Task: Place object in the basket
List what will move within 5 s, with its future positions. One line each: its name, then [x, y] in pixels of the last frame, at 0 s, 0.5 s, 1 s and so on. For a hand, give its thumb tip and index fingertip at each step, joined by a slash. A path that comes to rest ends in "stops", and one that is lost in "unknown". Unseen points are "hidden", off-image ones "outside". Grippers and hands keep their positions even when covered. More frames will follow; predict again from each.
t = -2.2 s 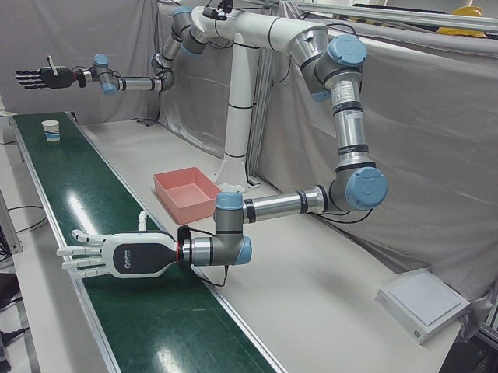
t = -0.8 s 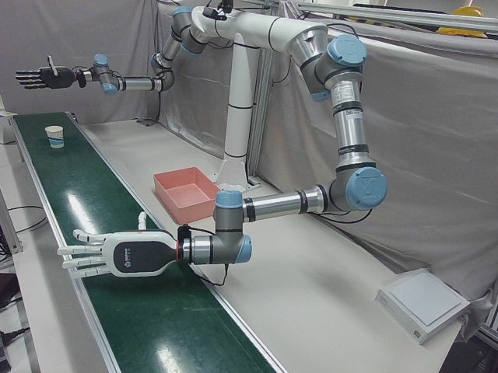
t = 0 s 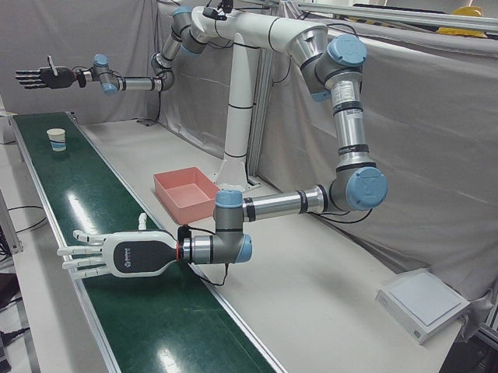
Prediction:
white and blue paper cup: [57, 140] [58, 142] [60, 144] [61, 147] [63, 149] [64, 152] [66, 154] [68, 156] [69, 159] [71, 162] [72, 165]
right robot hand: [144, 214]/[75, 232] [143, 212]/[75, 230] [143, 209]/[74, 227] [142, 207]/[74, 223] [142, 204]/[74, 218] [142, 200]/[75, 214] stops

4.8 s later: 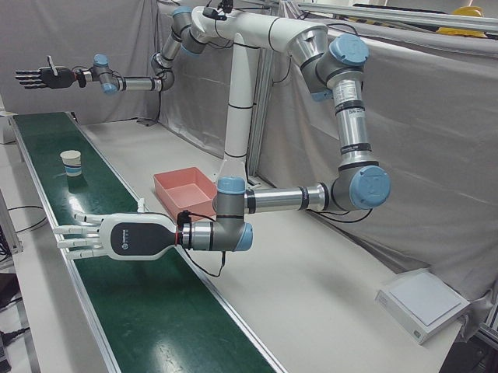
white and blue paper cup: [72, 163] [73, 166] [75, 169] [77, 172] [80, 175] [82, 178] [84, 182] [86, 185] [88, 189] [90, 193] [93, 196]

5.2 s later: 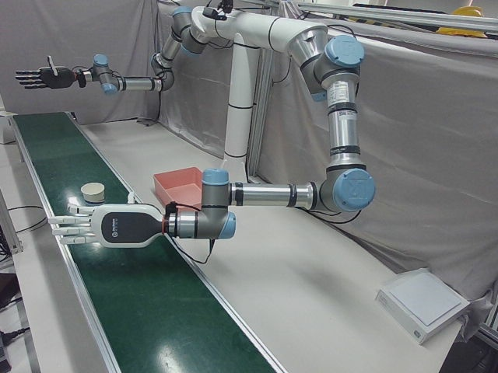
white and blue paper cup: [94, 198] [97, 202] [100, 207] [103, 211] [105, 216] [108, 220] [112, 217] [115, 207] [119, 198] [136, 177] [159, 154]
right robot hand: [132, 193]/[69, 205] [133, 198]/[70, 211] [133, 203]/[71, 218] [133, 206]/[72, 221] [133, 206]/[74, 221] [133, 207]/[75, 221] [133, 203]/[78, 216] [132, 195]/[82, 204] [131, 187]/[87, 192] [145, 168]/[107, 169] [171, 146]/[141, 145]

